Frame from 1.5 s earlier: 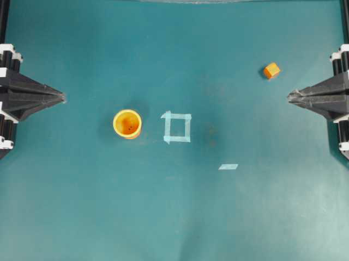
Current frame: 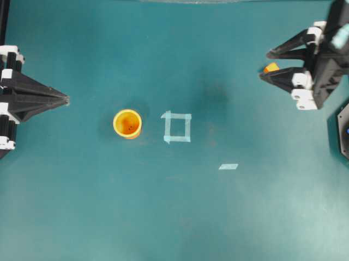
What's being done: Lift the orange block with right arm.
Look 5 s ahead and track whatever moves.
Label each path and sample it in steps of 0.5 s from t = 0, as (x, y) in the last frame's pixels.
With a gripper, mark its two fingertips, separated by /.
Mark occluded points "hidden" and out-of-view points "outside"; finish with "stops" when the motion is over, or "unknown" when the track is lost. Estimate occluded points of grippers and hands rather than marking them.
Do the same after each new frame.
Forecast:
robot's right gripper: (260, 83)/(271, 51) (245, 68)/(266, 48) (251, 70)/(275, 50) (259, 76)/(285, 58) (259, 81)/(284, 65) (258, 81)/(283, 65) (261, 79)/(280, 67) (261, 60)/(281, 48) (275, 46)/(297, 34) (285, 42)/(309, 31) (286, 43)/(309, 32)

